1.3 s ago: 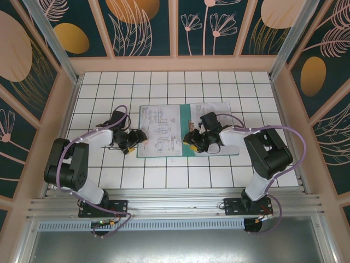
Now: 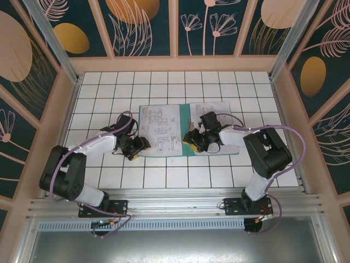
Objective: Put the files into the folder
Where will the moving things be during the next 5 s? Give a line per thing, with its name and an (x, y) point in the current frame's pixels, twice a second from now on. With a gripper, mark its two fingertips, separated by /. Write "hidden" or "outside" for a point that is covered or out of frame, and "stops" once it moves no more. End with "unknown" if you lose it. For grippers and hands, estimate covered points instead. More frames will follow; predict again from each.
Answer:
teal folder with papers: (186, 130) (187, 127) (182, 122) (173, 118) (174, 117) (179, 117) (183, 117) (185, 119) stops
robot's left gripper: (139, 155)/(148, 149) (146, 139)/(148, 138) (142, 135)/(143, 135) (134, 125)/(135, 124) (135, 120)/(137, 119) (153, 113)/(163, 111) (182, 114)/(191, 112) (196, 123)/(205, 121) (180, 114)/(194, 107) (132, 100)/(152, 93) (109, 123)/(129, 118)
robot's right gripper: (184, 143)/(190, 148) (184, 142)/(190, 147) (182, 129)/(190, 135) (208, 123)/(214, 130) (204, 130)/(209, 136) (203, 129)/(209, 135) (211, 121)/(217, 127) (216, 119)/(222, 126) (217, 107)/(231, 119) (245, 102)/(262, 114) (239, 125)/(258, 131)

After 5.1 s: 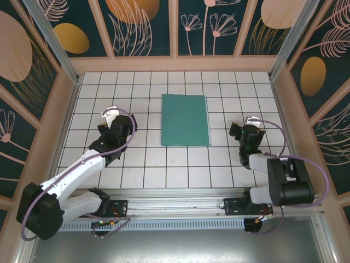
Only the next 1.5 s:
robot's left gripper: (107, 123)/(128, 117) (99, 127)/(119, 120) (88, 125)/(107, 117) (89, 120)/(108, 114)

